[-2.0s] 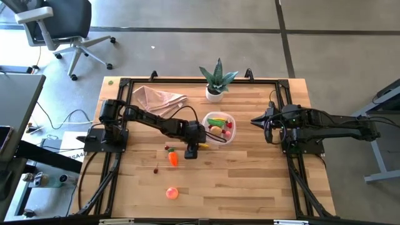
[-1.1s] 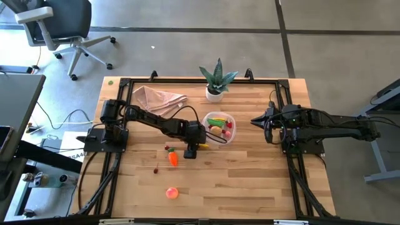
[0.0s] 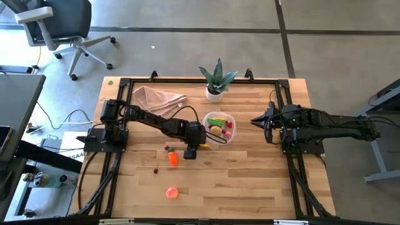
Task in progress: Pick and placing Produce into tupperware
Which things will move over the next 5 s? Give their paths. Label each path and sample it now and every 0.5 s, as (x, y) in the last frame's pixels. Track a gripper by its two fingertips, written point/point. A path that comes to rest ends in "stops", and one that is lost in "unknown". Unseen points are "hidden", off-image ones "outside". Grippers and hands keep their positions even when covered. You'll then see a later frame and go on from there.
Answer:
small yellow toy corn: (202, 145) (203, 149) (210, 138) (215, 129) (214, 134) (212, 135) (211, 138) stops
robot's left gripper: (199, 145)/(199, 146) (200, 149)/(200, 150) (216, 133)/(216, 134) (212, 130)/(211, 131) (211, 134)/(210, 135) (209, 133)/(209, 136) (208, 131)/(208, 136) (197, 136)/(196, 141) (169, 138)/(169, 143) (164, 148)/(162, 153) (176, 149)/(172, 152)

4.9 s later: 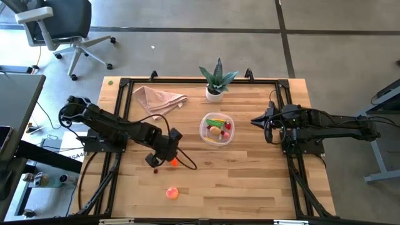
robot's left gripper: (175, 150)/(171, 154) (178, 154)/(174, 157) (178, 153)/(173, 158) (176, 159)/(168, 164) (175, 156)/(168, 159) (177, 156)/(169, 159) (176, 157)/(169, 160) (176, 154)/(169, 157) stops

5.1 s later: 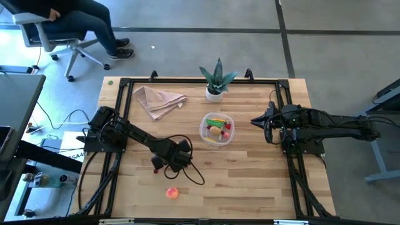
orange toy carrot: hidden hidden hidden hidden (222, 126) hidden hidden hidden hidden hidden (213, 137)
robot's left gripper: (178, 154)/(172, 157) (178, 155)/(172, 158) (183, 156)/(177, 160) (212, 138)/(209, 144) (219, 121)/(218, 128) (217, 128)/(216, 134) (214, 131)/(212, 137) (213, 132)/(211, 138) (213, 132)/(211, 138) (213, 132)/(211, 138) (212, 129)/(209, 139)

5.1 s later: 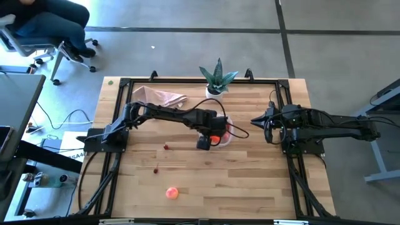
robot's left gripper: (212, 128)/(209, 138) (201, 128)/(200, 137) (183, 125)/(183, 134) (158, 133)/(160, 140) (161, 136)/(162, 144) (165, 146)/(164, 154) (166, 143)/(165, 150) stops

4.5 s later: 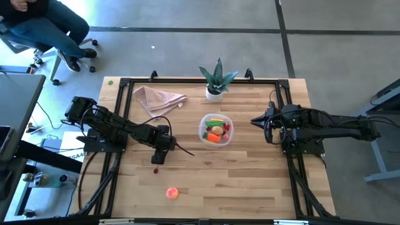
robot's left gripper: (168, 143)/(166, 151) (167, 145)/(166, 151) (167, 147)/(166, 151) (172, 146)/(172, 150) (196, 132)/(195, 137) (212, 123)/(211, 127) (210, 126)/(210, 129) (208, 125)/(207, 129) (208, 126)/(207, 130) (206, 126)/(205, 132) (190, 133)/(190, 140)

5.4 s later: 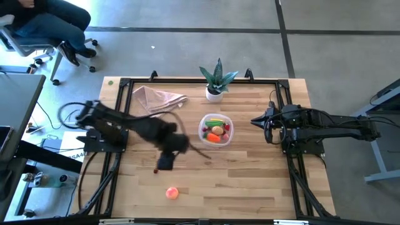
robot's left gripper: (174, 147)/(173, 154) (151, 155)/(154, 160) (145, 158)/(150, 161) (149, 163)/(154, 166) (148, 167)/(154, 168) (153, 172)/(159, 173) (152, 172)/(158, 173) stops

